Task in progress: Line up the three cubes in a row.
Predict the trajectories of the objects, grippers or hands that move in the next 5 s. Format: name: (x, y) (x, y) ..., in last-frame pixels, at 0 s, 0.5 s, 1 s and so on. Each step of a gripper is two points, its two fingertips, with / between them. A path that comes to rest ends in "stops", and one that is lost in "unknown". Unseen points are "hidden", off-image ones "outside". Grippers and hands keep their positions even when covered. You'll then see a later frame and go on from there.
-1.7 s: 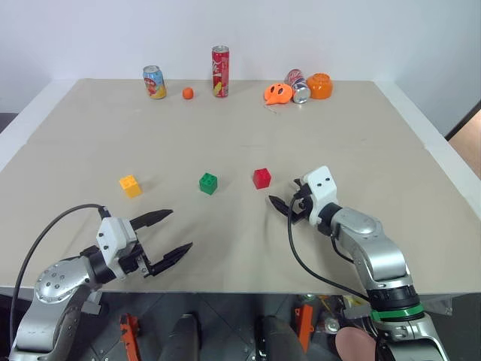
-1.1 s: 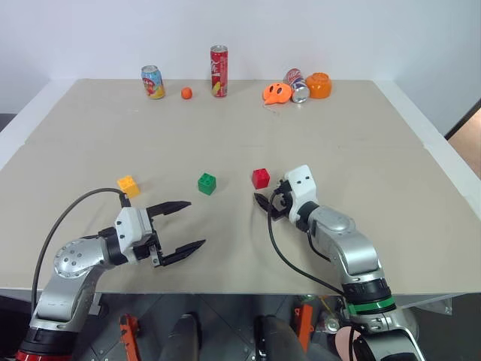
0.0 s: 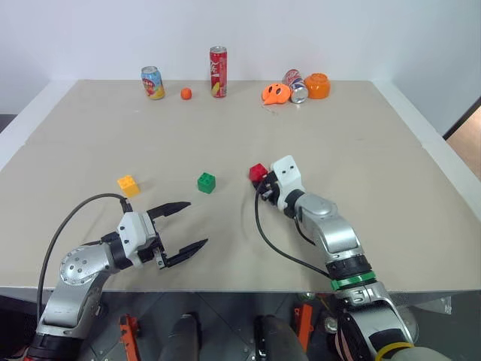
red cube: (259, 174) (262, 191) (244, 219) (252, 220) (256, 219) (257, 217) (260, 215) (261, 215) (260, 215) (261, 215) (264, 215)
yellow cube: (129, 186) (126, 187) (125, 187) (122, 188) (119, 190) (120, 189) (119, 190) (119, 190) (119, 190) (121, 189) (125, 188)
left gripper: (192, 203)/(208, 238) (190, 212)/(203, 249) (156, 239)/(170, 279) (150, 238)/(167, 278) (151, 233)/(169, 272) (149, 225)/(168, 263) (151, 220)/(170, 257) (152, 219)/(171, 256) (151, 206)/(176, 229) (165, 195)/(191, 209) (179, 189)/(205, 196)
right gripper: (267, 173)/(252, 181) (265, 188)/(258, 201) (247, 212)/(244, 230) (254, 213)/(253, 232) (257, 212)/(256, 230) (258, 210)/(258, 228) (259, 206)/(260, 227) (259, 204)/(264, 235) (282, 171)/(283, 204) (284, 161)/(277, 191) (283, 173)/(270, 202)

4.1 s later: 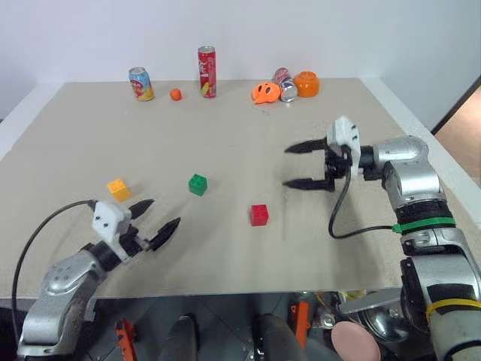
red cube: (259, 215) (262, 215) (265, 215) (265, 215) (265, 215) (267, 216) (270, 216) (269, 215) (271, 217) stops
green cube: (198, 185) (201, 184) (204, 183) (203, 183) (200, 182) (214, 190) (231, 199) (236, 203) (231, 209) stops
yellow cube: (119, 190) (122, 189) (125, 187) (125, 187) (125, 187) (129, 185) (132, 183) (132, 184) (132, 184) (133, 184) (137, 183)
left gripper: (155, 199)/(181, 217) (169, 193)/(195, 205) (182, 187)/(208, 194) (191, 183)/(220, 192) (192, 181)/(209, 187) (211, 188)/(222, 198) (232, 195)/(236, 209) (237, 198)/(240, 213) (232, 204)/(235, 219) stops
right gripper: (284, 151)/(282, 183) (284, 164)/(275, 194) (284, 177)/(269, 205) (290, 188)/(275, 216) (291, 182)/(275, 210) (314, 200)/(294, 228) (339, 222)/(314, 249) (341, 235)/(311, 261) (335, 226)/(306, 253) (332, 223)/(303, 249) (331, 221)/(302, 247)

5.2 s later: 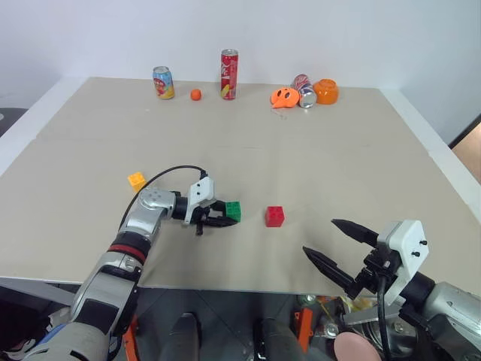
red cube: (274, 217) (275, 217) (276, 218) (271, 214) (266, 211) (263, 214) stops
green cube: (233, 211) (234, 213) (236, 215) (232, 212) (227, 209) (223, 214) (220, 214) stops
yellow cube: (138, 183) (138, 183) (138, 183) (136, 182) (132, 182) (122, 187) (119, 189) stops
left gripper: (234, 208)/(238, 222) (235, 209)/(239, 225) (236, 210)/(240, 229) (230, 204)/(234, 231) (216, 199)/(219, 228) (180, 202)/(180, 230) (179, 176)/(185, 203) (136, 171)/(161, 188) (113, 182)/(143, 193) (98, 194)/(129, 203) (107, 187)/(137, 196)
right gripper: (331, 220)/(302, 246) (331, 220)/(303, 246) (332, 220)/(304, 245) (329, 214)/(302, 241) (324, 207)/(300, 237) (315, 199)/(295, 231) (312, 157)/(287, 179) (282, 148)/(260, 169) (264, 155)/(246, 179) (251, 162)/(236, 192) (256, 162)/(242, 193)

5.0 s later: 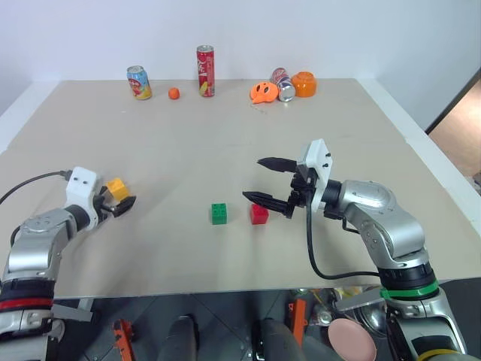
red cube: (259, 214) (258, 211) (266, 213) stops
green cube: (219, 214) (219, 211) (226, 212) stops
yellow cube: (118, 190) (121, 188) (164, 190) (190, 190) (187, 193) (185, 201) (186, 207) (192, 209) (192, 209) (190, 211) (189, 212)
left gripper: (107, 187)/(137, 196) (114, 184)/(139, 191) (168, 186)/(180, 195) (201, 187)/(205, 198) (199, 191)/(202, 203) (198, 200)/(199, 212) (201, 206)/(201, 219) (206, 208)/(205, 226) (198, 202)/(198, 229) (165, 190)/(170, 215) (129, 168)/(144, 187)
right gripper: (256, 162)/(242, 193) (264, 162)/(248, 193) (279, 164)/(261, 194) (304, 172)/(281, 202) (315, 187)/(291, 218) (314, 205)/(293, 237) (314, 215)/(294, 247) (313, 211)/(292, 244) (308, 202)/(288, 236) (302, 190)/(284, 223) (310, 166)/(286, 190)

